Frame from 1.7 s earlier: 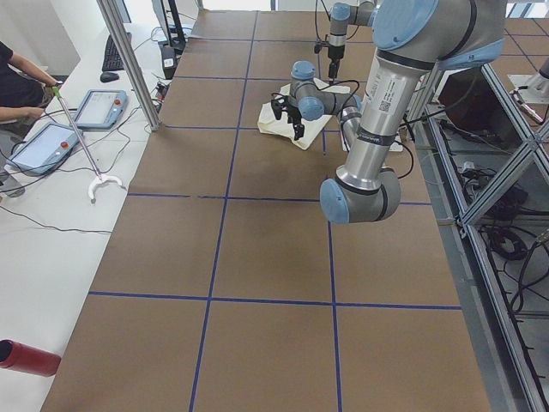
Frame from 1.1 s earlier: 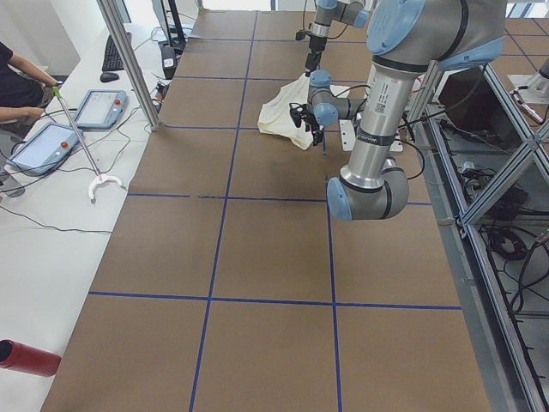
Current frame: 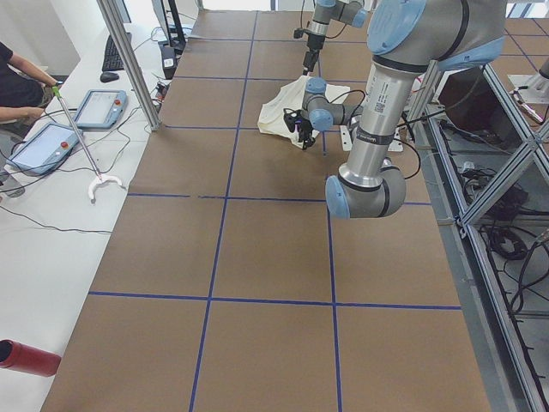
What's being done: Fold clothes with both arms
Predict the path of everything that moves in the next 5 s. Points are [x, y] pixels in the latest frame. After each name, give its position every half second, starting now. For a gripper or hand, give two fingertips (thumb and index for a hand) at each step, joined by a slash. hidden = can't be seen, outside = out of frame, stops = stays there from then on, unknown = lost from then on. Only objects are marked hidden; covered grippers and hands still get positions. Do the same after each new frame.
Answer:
cream cloth garment: [300, 113] [295, 116] [289, 119] [273, 125] [262, 129] [259, 129] stops
robot's left gripper: [304, 150]/[300, 142] [300, 146]/[299, 145] [267, 144]/[267, 143] [225, 143]/[225, 142] [208, 138]/[208, 137] [205, 140]/[204, 138] [207, 146]/[207, 131] [235, 136]/[235, 119] [254, 132]/[254, 114] [257, 133]/[257, 116] [259, 135]/[259, 118]
robot's right gripper: [305, 76]/[310, 72] [305, 76]/[310, 72] [304, 75]/[310, 71] [303, 74]/[308, 71] [301, 75]/[306, 71] [298, 77]/[304, 73] [294, 82]/[300, 77] [292, 100]/[296, 90] [296, 115]/[297, 103] [300, 119]/[300, 106] [302, 118]/[301, 104]

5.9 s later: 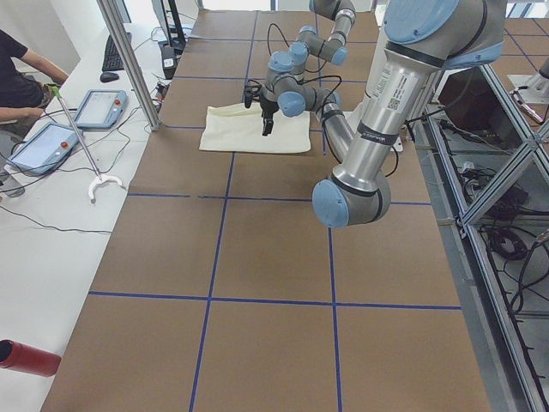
human hand on the right: [65, 79]/[68, 78] [68, 75]/[70, 75] [71, 72]/[73, 73] [72, 70]/[74, 72] [71, 71]/[73, 73] [70, 72]/[72, 75] stops
robot's left gripper: [264, 135]/[264, 118] [265, 134]/[264, 117] [271, 138]/[269, 121] [299, 147]/[292, 130] [314, 153]/[305, 139] [313, 155]/[306, 144] [309, 154]/[305, 148] [308, 148]/[308, 147] [309, 144]/[309, 144] stops
robot's right gripper: [295, 106]/[294, 92] [285, 100]/[284, 86] [276, 100]/[275, 88] [282, 96]/[280, 87] [283, 96]/[282, 86] [283, 95]/[282, 86] [283, 95]/[282, 86] [285, 97]/[286, 88] [297, 107]/[302, 97] [302, 114]/[310, 105] [301, 116]/[311, 107]

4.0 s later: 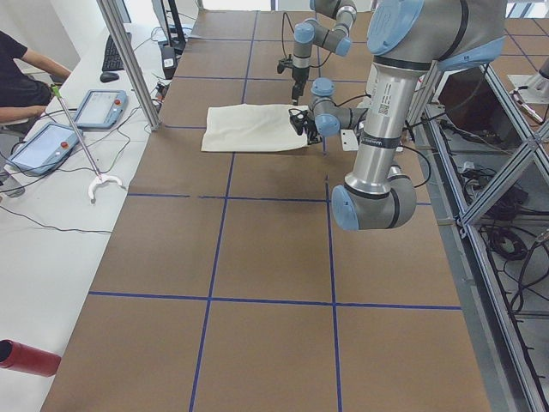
cream cloth garment: [257, 128] [257, 128] [257, 128] [257, 128] [257, 128] [258, 128] [258, 127] [266, 126] [275, 126] stops
robot's left gripper: [309, 144]/[309, 144] [309, 143]/[309, 143] [310, 142]/[309, 141] [310, 141]/[309, 141] [309, 141]/[309, 141] [309, 141]/[309, 141] [309, 142]/[309, 141] [310, 138]/[310, 137] [324, 125]/[324, 125] [342, 115]/[342, 115] [319, 115]/[318, 115]
robot's right gripper: [296, 106]/[301, 96] [302, 113]/[310, 104] [301, 116]/[311, 107] [301, 116]/[310, 107] [301, 118]/[310, 109] [302, 118]/[309, 111] [304, 116]/[305, 115] [304, 110]/[305, 110] [317, 104]/[317, 103] [326, 101]/[327, 101] [302, 97]/[302, 96]

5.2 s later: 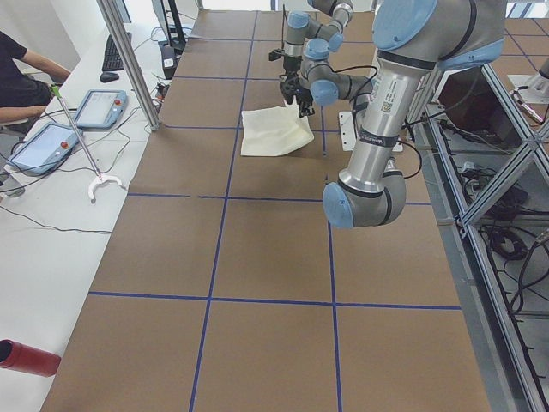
cream cloth garment: [276, 130] [272, 130] [267, 130] stops
robot's left gripper: [300, 117]/[300, 116] [266, 121]/[265, 121] [247, 135]/[246, 133] [234, 145]/[229, 131] [244, 145]/[241, 126] [254, 144]/[251, 124] [262, 140]/[259, 121] [281, 138]/[278, 119] [291, 140]/[288, 121] [296, 137]/[292, 118] [291, 140]/[288, 121]
robot's right gripper: [287, 98]/[287, 98] [261, 102]/[262, 102] [247, 112]/[251, 109] [230, 98]/[241, 92] [236, 91]/[246, 85] [236, 81]/[245, 74] [233, 75]/[241, 68] [231, 73]/[240, 66] stops

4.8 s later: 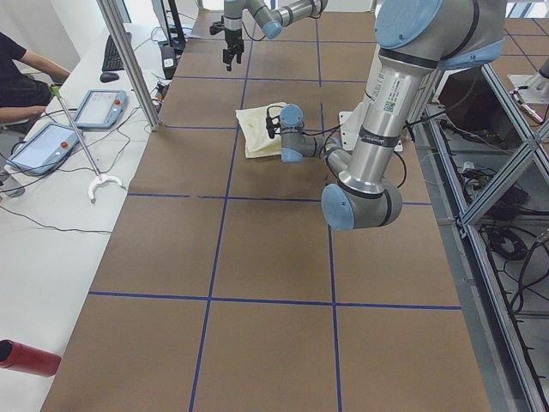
robot's left gripper: [294, 139]/[290, 120] [289, 139]/[286, 120] [291, 137]/[288, 119] [299, 138]/[296, 119] [315, 136]/[312, 117] [306, 140]/[304, 120] [252, 149]/[256, 129] [199, 190]/[214, 173] [193, 253]/[216, 234] [215, 292]/[234, 269] [224, 301]/[241, 275]
robot's right gripper: [230, 71]/[239, 64] [230, 71]/[239, 64] [230, 70]/[239, 63] [229, 69]/[238, 62] [229, 68]/[238, 61] [232, 62]/[239, 55] [237, 46]/[241, 38] [250, 25]/[250, 17] [266, 11]/[264, 4] [270, 10]/[269, 3] [273, 5]/outside

